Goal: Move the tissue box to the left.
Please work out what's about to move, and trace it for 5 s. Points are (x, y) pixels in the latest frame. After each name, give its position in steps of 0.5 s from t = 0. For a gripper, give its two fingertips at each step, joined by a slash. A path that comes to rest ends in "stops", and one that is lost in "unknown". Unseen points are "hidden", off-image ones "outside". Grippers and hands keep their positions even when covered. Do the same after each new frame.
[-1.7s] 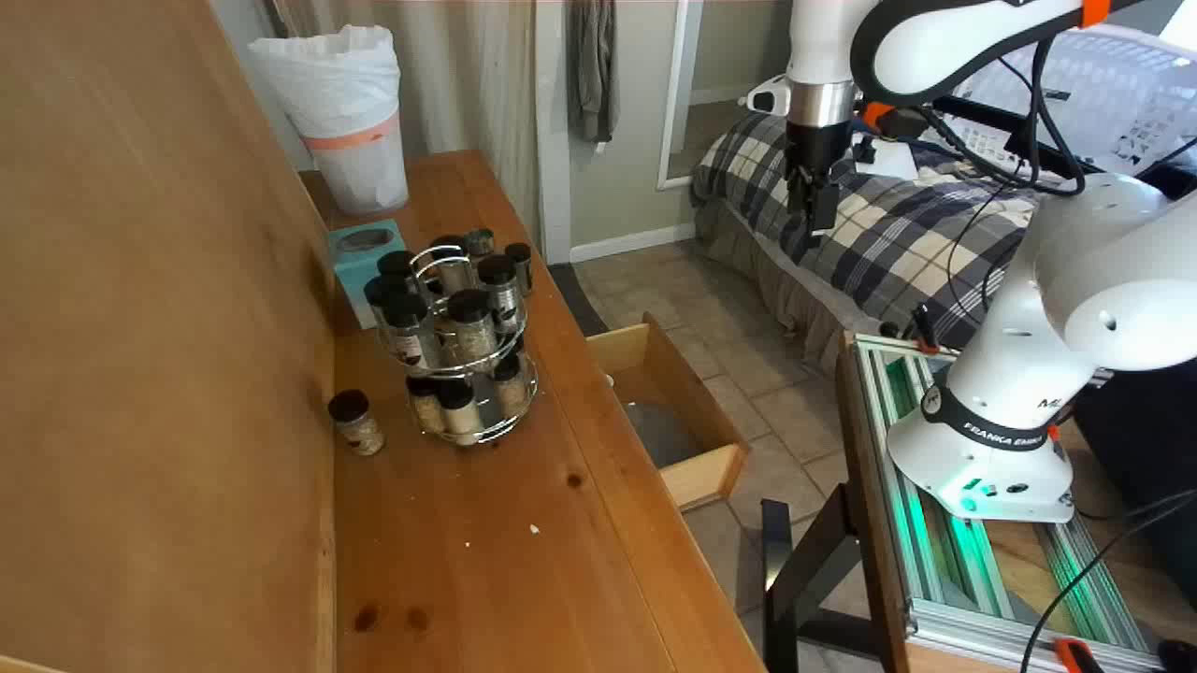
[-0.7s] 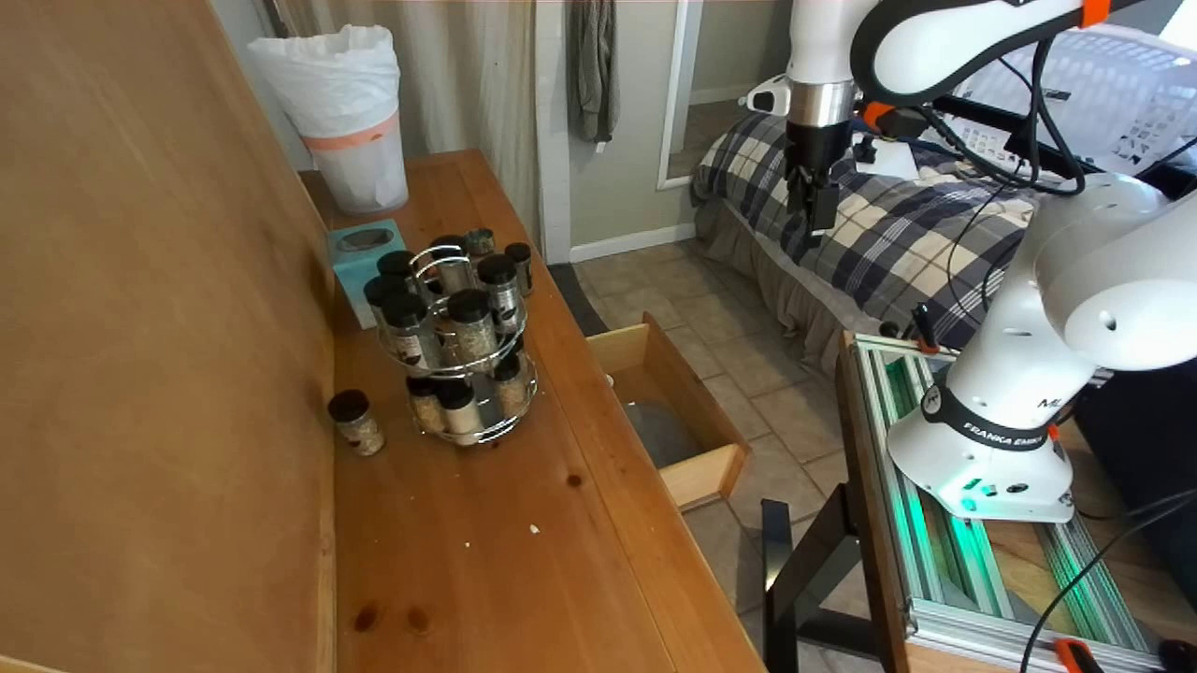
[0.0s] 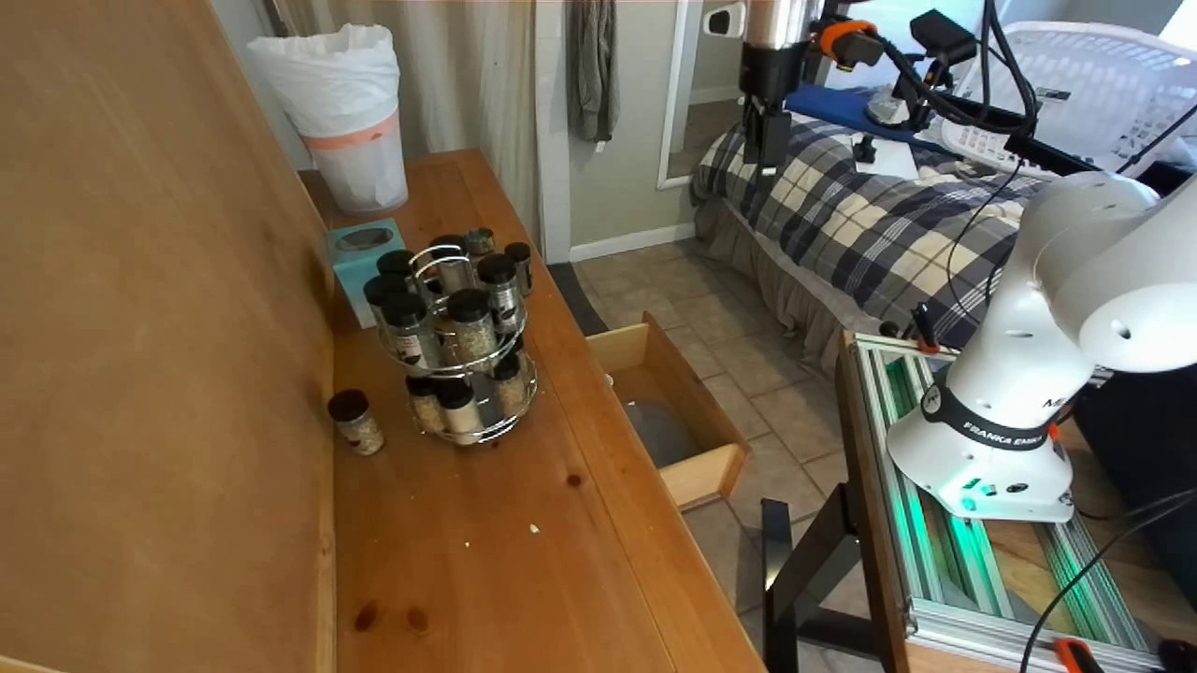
gripper: (753, 162)/(763, 189) (684, 157)/(675, 176) (613, 142)/(577, 155) (609, 143)/(572, 156) (608, 143)/(571, 156) (560, 138)/(513, 137) (521, 171)/(464, 173) (493, 178)/(436, 182) (480, 201)/(425, 208) (480, 199)/(424, 205) (461, 213)/(406, 215)

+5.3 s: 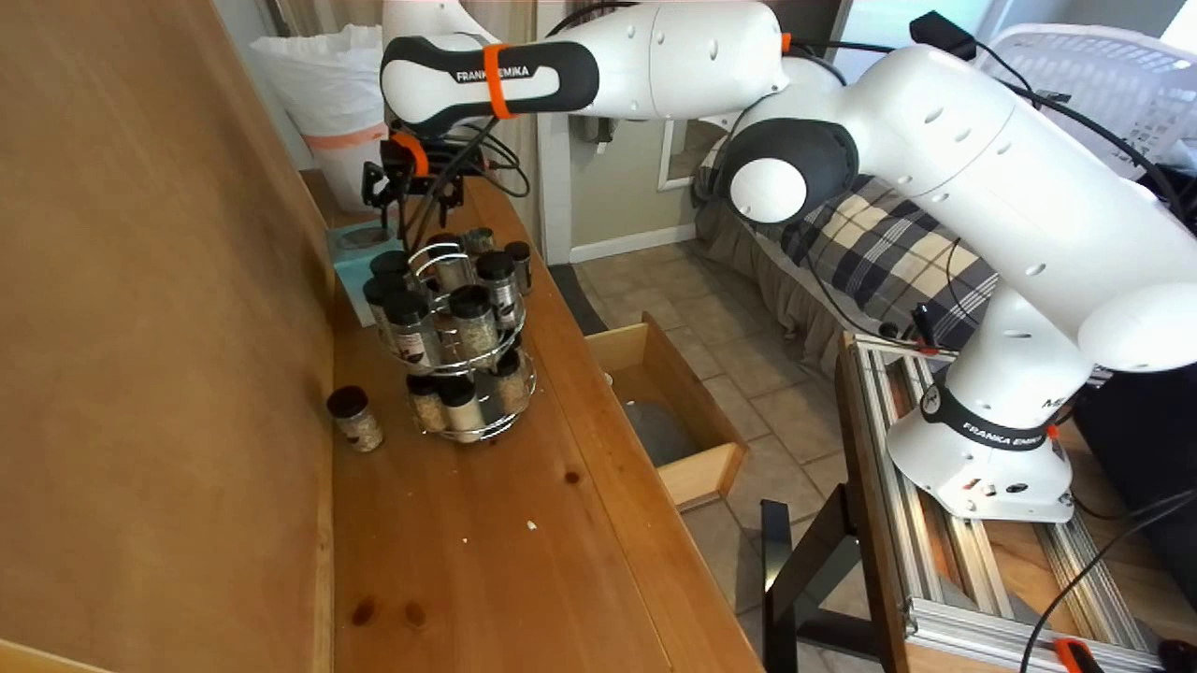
teal tissue box: (372, 271) (372, 271) (372, 271) (369, 248) (354, 214) (349, 181) (366, 165) (384, 155) (388, 148) (392, 140) (382, 122)
gripper: (443, 222)/(390, 223) (429, 230)/(376, 231) (426, 243)/(390, 245) (412, 229)/(404, 229) (396, 197)/(392, 197) (386, 162)/(382, 161) (408, 138)/(404, 137) (427, 118)/(423, 119) (437, 88)/(433, 89) (443, 93)/(438, 95) (429, 71)/(424, 73)

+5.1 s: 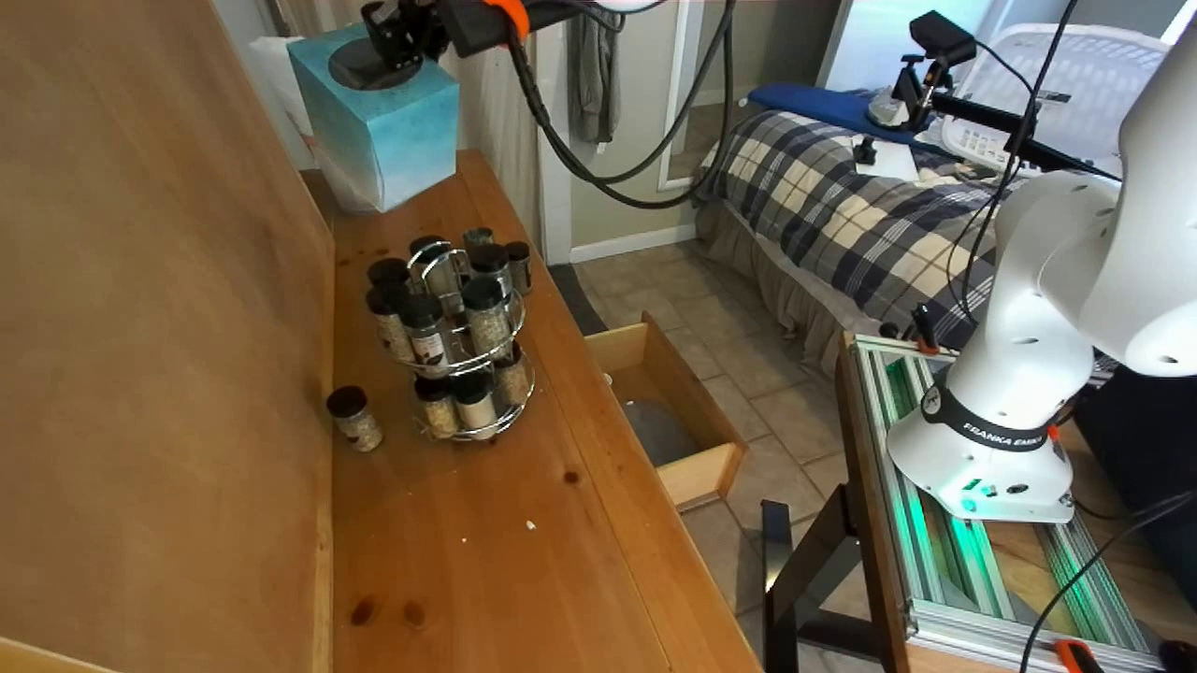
teal tissue box: (376, 116) (327, 153) (320, 260) (339, 377) (358, 443) (396, 521) (445, 577) (448, 568) (465, 560) (475, 563) (485, 553)
gripper: (424, 65)/(419, 67) (379, 92)/(374, 95) (358, 179)/(355, 184) (350, 309)/(350, 313) (342, 338)/(343, 342) (376, 446)/(377, 450) (428, 510)/(429, 516) (439, 489)/(440, 494) (468, 489)/(467, 495) (502, 499)/(500, 505) (523, 459)/(507, 491)

